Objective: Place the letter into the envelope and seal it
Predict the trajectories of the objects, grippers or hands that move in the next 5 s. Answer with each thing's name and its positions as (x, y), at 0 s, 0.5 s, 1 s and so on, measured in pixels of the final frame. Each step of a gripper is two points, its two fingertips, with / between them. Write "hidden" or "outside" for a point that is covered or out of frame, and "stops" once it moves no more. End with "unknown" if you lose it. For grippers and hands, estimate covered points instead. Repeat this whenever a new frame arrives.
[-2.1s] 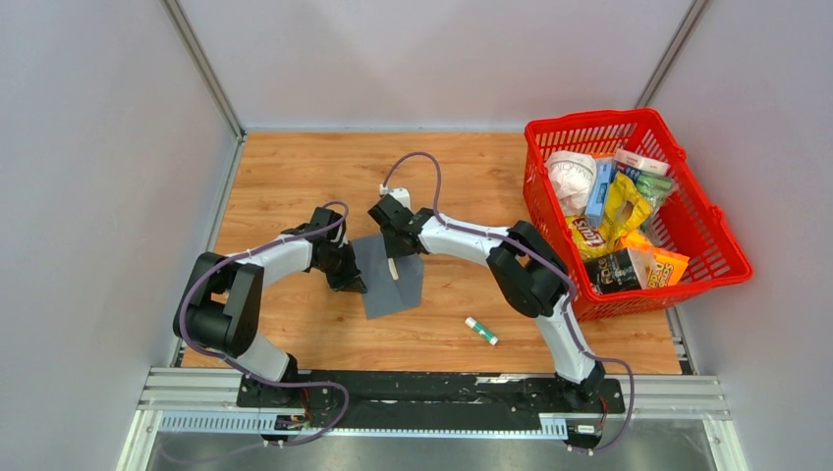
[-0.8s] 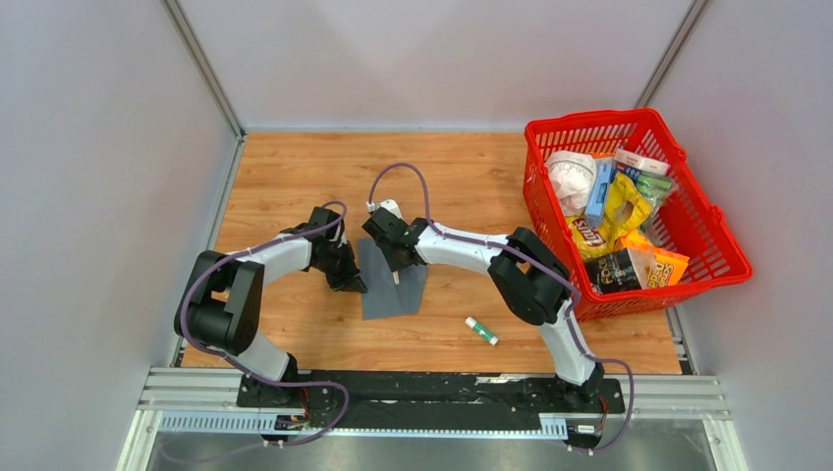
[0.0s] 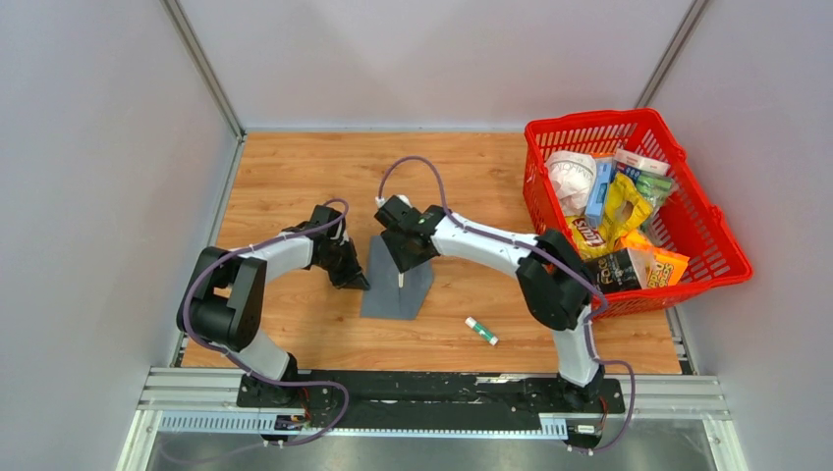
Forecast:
green and white glue stick: (482, 331) (482, 331) (482, 331) (479, 329) (471, 320) (433, 280) (405, 253) (398, 252) (396, 251) (394, 252) (397, 262)
small white glue cap: (470, 321) (470, 321) (470, 321) hidden hidden (411, 238) hidden hidden hidden hidden hidden
robot's left gripper: (368, 287)/(368, 287) (369, 282)/(369, 282) (371, 256)/(372, 255) (373, 258)/(374, 257) (372, 253)/(374, 252) (377, 263)/(387, 261) (392, 263)/(403, 262) stops
robot's right gripper: (406, 265)/(421, 258) (451, 283)/(469, 275) (462, 310)/(485, 301) (466, 333)/(490, 322) (476, 332)/(480, 331) (421, 265)/(426, 265) (399, 245)/(404, 247) (389, 246)/(397, 249) (388, 230)/(404, 234) (394, 233)/(400, 234) (395, 242)/(401, 243)

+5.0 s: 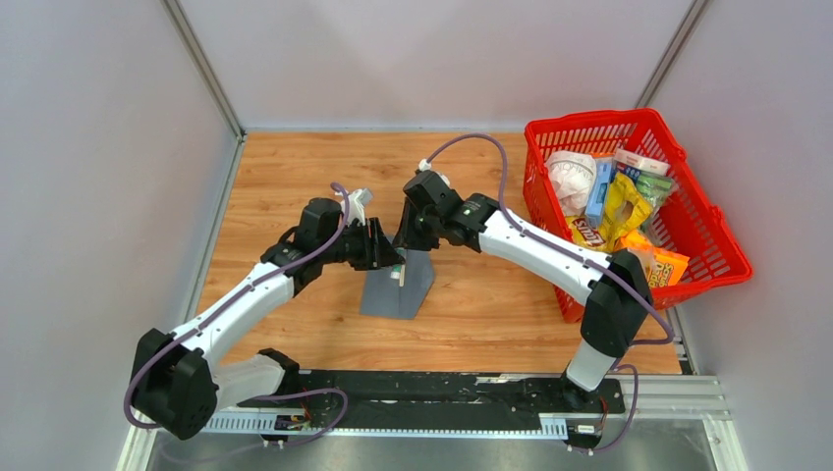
green and white glue stick: (397, 263) (396, 263) (396, 261) (396, 261) (396, 270) (384, 276) (380, 273) (380, 272) (381, 272) (390, 258) (396, 233)
robot's left gripper: (395, 261)/(404, 260) (395, 259)/(404, 259) (400, 259)/(400, 259) (401, 258)/(402, 258) (402, 270)/(404, 270) (388, 281)/(390, 281) (384, 274)/(387, 274) (384, 275)/(387, 274) (386, 274)/(388, 274) (396, 262)/(398, 262) (405, 232)/(407, 232)
robot's right gripper: (396, 243)/(401, 244) (394, 244)/(399, 245) (393, 241)/(399, 243) (397, 238)/(402, 239) (412, 224)/(418, 226) (443, 219)/(449, 221) (461, 252)/(468, 253) (464, 257)/(477, 259) (464, 252)/(478, 254) (444, 228)/(462, 231) (406, 239)/(425, 234)

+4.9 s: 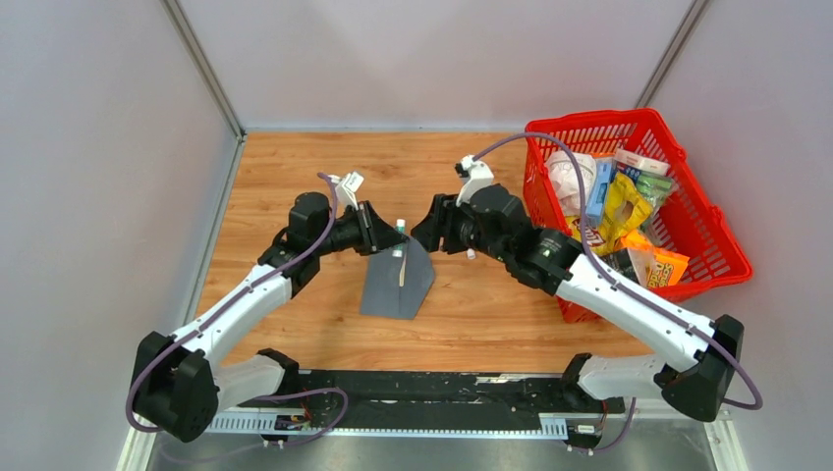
green and white glue stick: (398, 238) (384, 210) (375, 208) (372, 207) (379, 204) (378, 212) (376, 217) (372, 214) (369, 212) (386, 205) (392, 205)
robot's left gripper: (406, 238)/(408, 238) (392, 208)/(394, 207) (382, 207)/(384, 206) (380, 205)/(382, 204) (384, 203)/(386, 202) (396, 217)/(397, 218) (375, 214)/(378, 213) (372, 214)/(375, 213) (375, 212)/(377, 211) (392, 205)/(394, 204) (403, 207)/(404, 208)
robot's right gripper: (412, 232)/(431, 229) (394, 232)/(414, 225) (372, 229)/(393, 219) (372, 225)/(388, 217) (376, 225)/(383, 222) (384, 242)/(386, 239) (386, 225)/(409, 212) (369, 228)/(394, 212) (369, 229)/(384, 218) (387, 223)/(392, 219) (389, 230)/(392, 226)

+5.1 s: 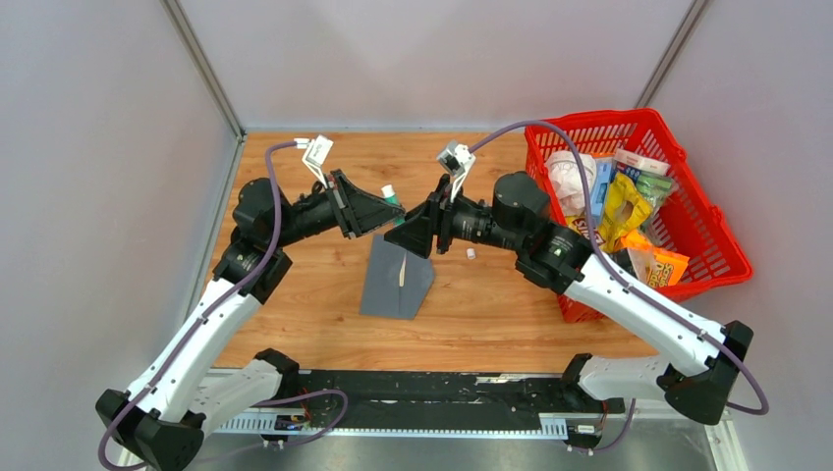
green and white glue stick: (393, 206) (378, 195) (377, 195) (391, 203) (383, 197) (379, 192) (381, 195) (382, 199) (378, 195) (377, 185) hidden
robot's left gripper: (402, 206)/(403, 207) (384, 196)/(387, 195) (384, 198)/(387, 197) (401, 205)/(402, 207) (390, 192)/(392, 192) (386, 192)/(389, 191) (389, 195)/(391, 195) (390, 202)/(392, 203) (388, 199)/(390, 200) (385, 186)/(387, 185) (386, 186)/(388, 186)
robot's right gripper: (385, 235)/(394, 223) (373, 220)/(394, 206) (379, 214)/(386, 209) (388, 227)/(392, 222) (380, 225)/(403, 205) (378, 211)/(403, 195) (384, 215)/(390, 209) (376, 230)/(379, 224) (369, 233)/(376, 222) (383, 220)/(410, 200) (377, 211)/(398, 197)

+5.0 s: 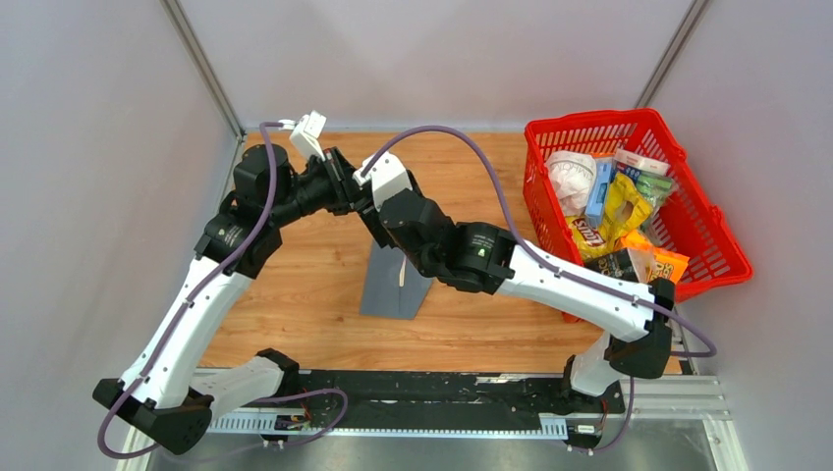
robot's left gripper: (386, 186)/(388, 186) (393, 197)/(395, 197) (394, 217)/(395, 219) (394, 199)/(396, 199) (393, 192)/(395, 192) (401, 205)/(403, 206) (398, 209)/(398, 211) (391, 198)/(393, 197) (389, 198)/(391, 197) (394, 202)/(395, 200) (396, 201)/(397, 199)
robot's right gripper: (377, 211)/(398, 197) (387, 219)/(393, 213) (376, 246)/(379, 239) (373, 229)/(399, 209) (388, 206)/(399, 200) (387, 227)/(392, 222) (374, 248)/(381, 230) (403, 215)/(428, 202) (391, 221)/(415, 207) (385, 215)/(404, 204) (390, 211)/(399, 206)

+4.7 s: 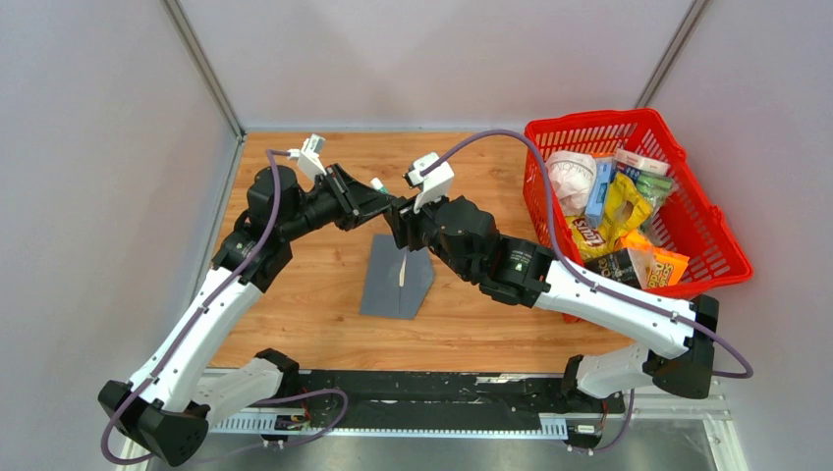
green and white glue stick: (384, 196) (388, 199) (394, 201) (407, 205) (431, 211) (441, 242) (438, 257) (436, 268) (433, 271) (431, 273) hidden
robot's left gripper: (393, 200)/(395, 198) (398, 203)/(399, 201) (399, 203)/(400, 202) (397, 216)/(403, 211) (375, 226)/(386, 232) (406, 258)/(414, 281) (417, 251)/(422, 273) (424, 260)/(427, 283) (424, 262)/(427, 283) (425, 266)/(427, 276) (426, 270)/(427, 275)
robot's right gripper: (386, 214)/(403, 204) (389, 213)/(402, 206) (395, 212)/(399, 209) (410, 217)/(416, 214) (434, 220)/(439, 218) (444, 249)/(449, 247) (444, 271)/(448, 269) (438, 276)/(442, 274) (436, 277)/(440, 275) (434, 279)/(438, 277) (428, 276)/(441, 272)

